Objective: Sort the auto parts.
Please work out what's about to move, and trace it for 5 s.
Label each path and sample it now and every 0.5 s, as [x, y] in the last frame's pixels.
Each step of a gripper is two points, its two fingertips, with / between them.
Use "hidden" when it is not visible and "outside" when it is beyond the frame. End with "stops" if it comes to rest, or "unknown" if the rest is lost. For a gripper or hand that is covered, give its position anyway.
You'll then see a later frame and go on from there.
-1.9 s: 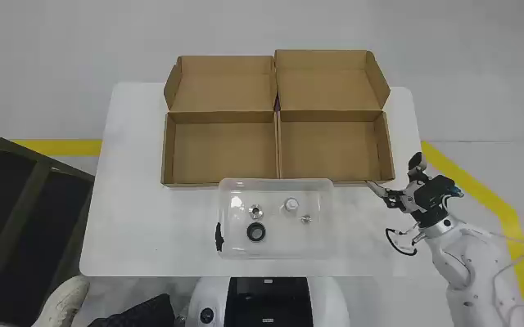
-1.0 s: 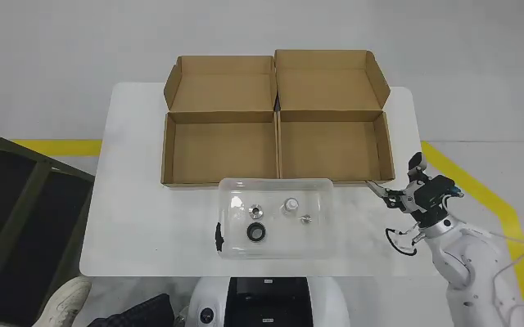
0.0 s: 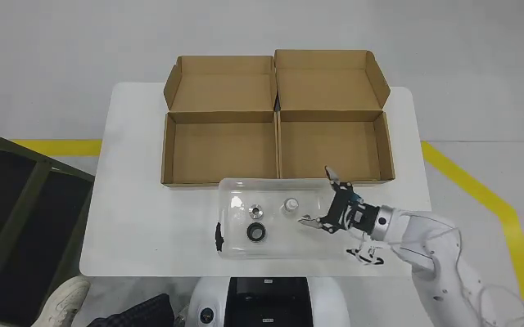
small white bottle: [291, 207] [291, 207] [291, 207] [291, 207] [288, 209] [291, 206] [301, 190] [321, 180] [336, 171] [324, 163] [305, 150]
robot's right gripper: [299, 224]/[321, 170] [285, 235]/[301, 181] [282, 235]/[294, 187] [280, 223]/[287, 194] [279, 216]/[283, 200] [277, 213]/[280, 196] [288, 194]/[293, 174] [315, 185]/[321, 163] [329, 180]/[335, 158] [315, 168]/[323, 149] [293, 153]/[300, 139]

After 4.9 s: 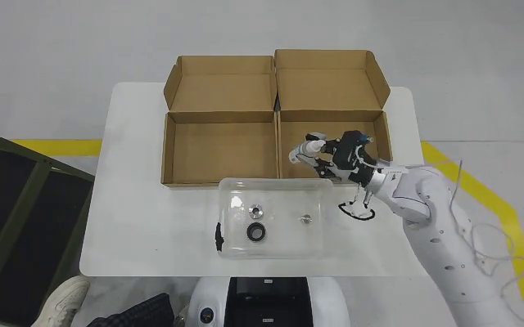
small white bottle: [305, 151] [302, 147] [298, 143] stops
robot's right gripper: [297, 154]/[304, 140] [288, 146]/[296, 134] [287, 143]/[295, 132] [284, 147]/[299, 128] [283, 153]/[312, 114] [293, 176]/[321, 126] [295, 228]/[309, 171] [300, 239]/[308, 185] [304, 241]/[310, 189] [303, 239]/[305, 198] [301, 229]/[301, 207]

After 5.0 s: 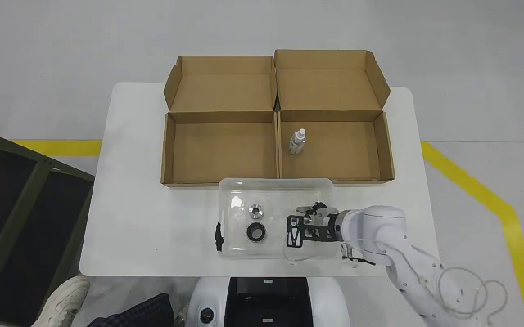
slim metal part with yellowish cap: [305, 219] [305, 219] [298, 215] [298, 202] [310, 187] [332, 169] [349, 154] [349, 149] [331, 152] [329, 151] [327, 150]
robot's right gripper: [301, 229]/[301, 207] [299, 221]/[299, 214] [290, 218]/[290, 211] [287, 210]/[288, 202] [300, 185]/[302, 176] [319, 172]/[321, 161] [347, 156]/[349, 144] [345, 151]/[348, 140] [322, 154]/[325, 146] [323, 153]/[327, 147] [318, 150]/[321, 144]

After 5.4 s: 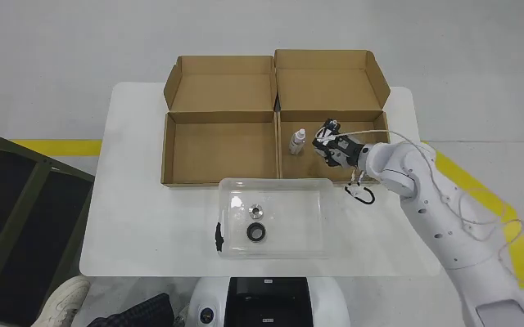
robot's right gripper: [316, 148]/[320, 143] [312, 150]/[315, 145] [308, 154]/[318, 137] [305, 162]/[316, 139] [297, 197]/[305, 166] [284, 224]/[287, 191] [275, 238]/[275, 204] [268, 245]/[266, 215] [262, 249]/[258, 219] [257, 252]/[252, 220] [254, 245]/[250, 222]

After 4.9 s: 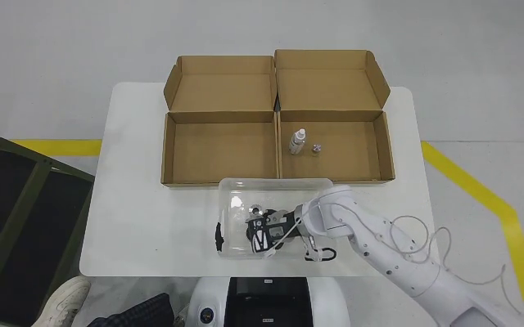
black cylindrical bushing: [256, 232] [256, 231] [261, 228] [271, 214] [283, 197] [289, 191] [289, 189] [276, 178] [264, 164] hidden hidden
robot's right gripper: [255, 248]/[250, 221] [254, 243]/[249, 220] [258, 245]/[254, 220] [270, 227]/[268, 200] [277, 213]/[276, 183] [285, 207]/[285, 174] [287, 207]/[286, 174] [270, 195]/[272, 165] [251, 169]/[256, 143] [245, 163]/[251, 141] [247, 164]/[254, 144]

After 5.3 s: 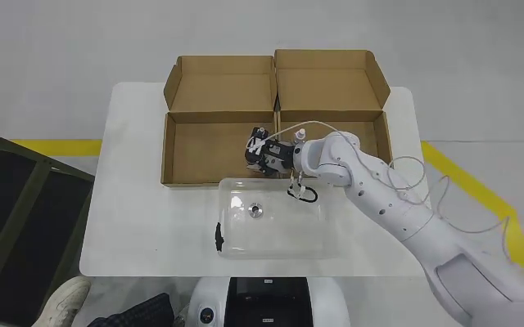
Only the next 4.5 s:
robot's right gripper: [249, 167]/[255, 147] [249, 169]/[255, 150] [248, 172]/[256, 147] [242, 174]/[250, 141] [246, 215]/[250, 172] [253, 229]/[256, 190] [252, 227]/[254, 191] [251, 222]/[253, 197] [249, 216]/[250, 203] [245, 218]/[246, 203]

